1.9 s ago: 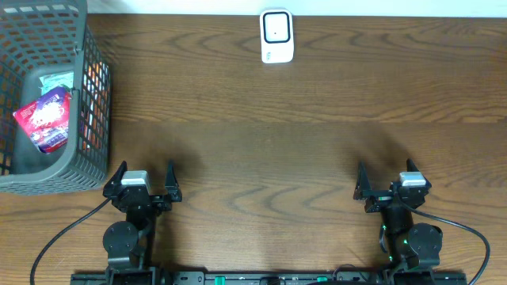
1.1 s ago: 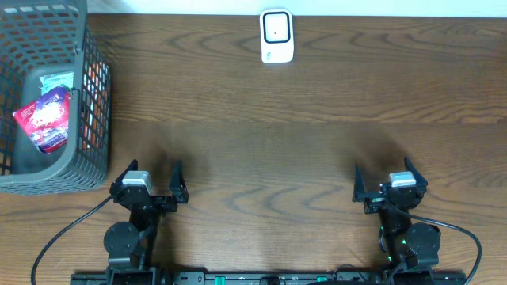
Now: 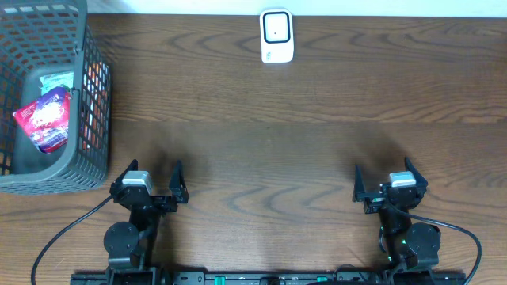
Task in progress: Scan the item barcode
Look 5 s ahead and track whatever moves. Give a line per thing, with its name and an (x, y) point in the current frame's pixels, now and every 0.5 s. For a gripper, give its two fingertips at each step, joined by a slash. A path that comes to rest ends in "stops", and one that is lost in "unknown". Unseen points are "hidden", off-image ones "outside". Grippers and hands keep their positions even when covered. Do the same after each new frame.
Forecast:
robot's left gripper: (138, 161)/(179, 162) (138, 161)/(179, 162) (148, 161)/(185, 163) (182, 169)/(205, 173) (179, 157)/(204, 178) (108, 132)/(146, 142) outside/(15, 26) outside outside/(6, 59) outside/(35, 69) (27, 110)/(61, 87)

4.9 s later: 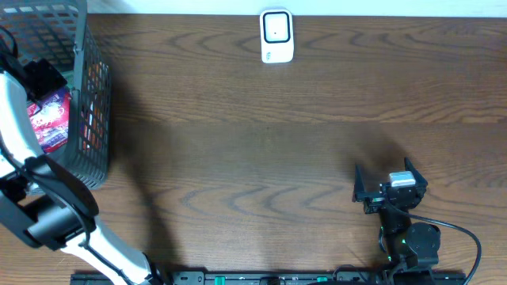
pink and purple packet: (45, 119) (45, 119) (45, 119) (44, 118) (42, 116) hidden (49, 20) (208, 80) (262, 122) (276, 149) (276, 149)
robot's left gripper: (21, 108)/(56, 84) (38, 119)/(70, 98) (36, 119)/(69, 98) (47, 113)/(84, 100) (55, 121)/(58, 120) (21, 77)/(25, 75) (18, 17)/(23, 13) (232, 87)/(237, 87) (274, 124)/(278, 124) (261, 119)/(288, 123) (228, 90)/(259, 90)

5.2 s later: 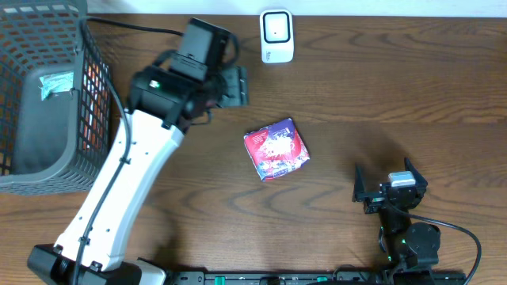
robot's left gripper: (207, 85)/(238, 82) (109, 72)/(141, 53) outside/(35, 24) outside/(3, 58) outside/(1, 66) outside/(9, 69) outside/(32, 66) (47, 125)/(80, 102) (67, 141)/(99, 120) (84, 144)/(104, 131) (94, 137)/(96, 136)

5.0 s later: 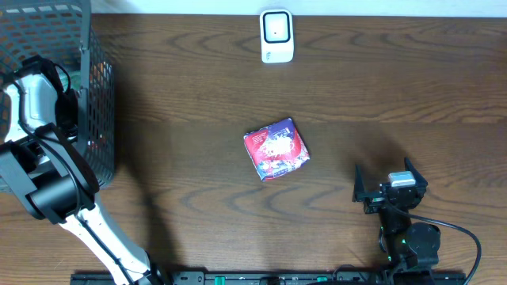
red-brown snack bar: (90, 120) (40, 66) (92, 127) (92, 127) (92, 127) (90, 127) (87, 128) (39, 78) (70, 14) (223, 56) (250, 101)
robot's left gripper: (94, 137)/(96, 136) (25, 69)/(27, 68) (49, 33)/(50, 31) (1, 82)/(26, 57) (45, 122)/(69, 105) (78, 140)/(101, 129) (89, 142)/(91, 141) (32, 80)/(34, 79) outside (225, 71)/(226, 71) (245, 110)/(248, 110)

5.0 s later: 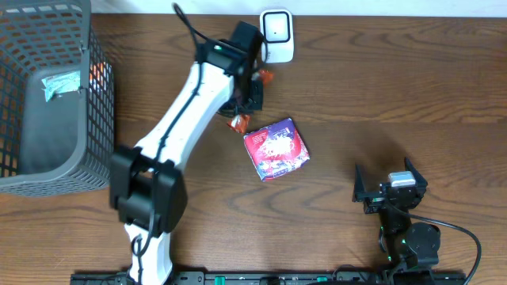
red-brown snack bar: (250, 101) (245, 125) stops
teal packet: (63, 84) (63, 84) hidden (63, 84) (63, 84) (63, 84) (63, 85) (63, 87) (119, 80) (189, 70) (232, 76)
robot's left gripper: (245, 110)/(248, 110) (219, 94)/(252, 94) outside outside/(17, 51) (24, 101)/(40, 67) (53, 83)/(68, 51) (61, 99)/(74, 70) (61, 92)/(62, 90) outside (151, 34)/(154, 31) (235, 84)/(240, 83)

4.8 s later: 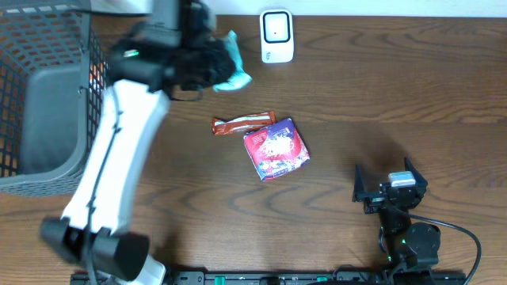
teal packet: (231, 65) (232, 92) (233, 114) stops
small orange pack: (97, 77) (97, 77) (97, 77) (97, 77) (97, 77) (97, 77) hidden hidden (76, 23) (209, 50) (264, 83)
robot's left gripper: (229, 69)/(232, 68) (224, 98)/(247, 97) (160, 51)/(194, 39) outside (56, 89)/(66, 58) (93, 89)/(104, 62) (98, 90)/(104, 77) (55, 82)/(55, 80) (51, 15)/(52, 13) (213, 59)/(215, 58) (258, 94)/(260, 94)

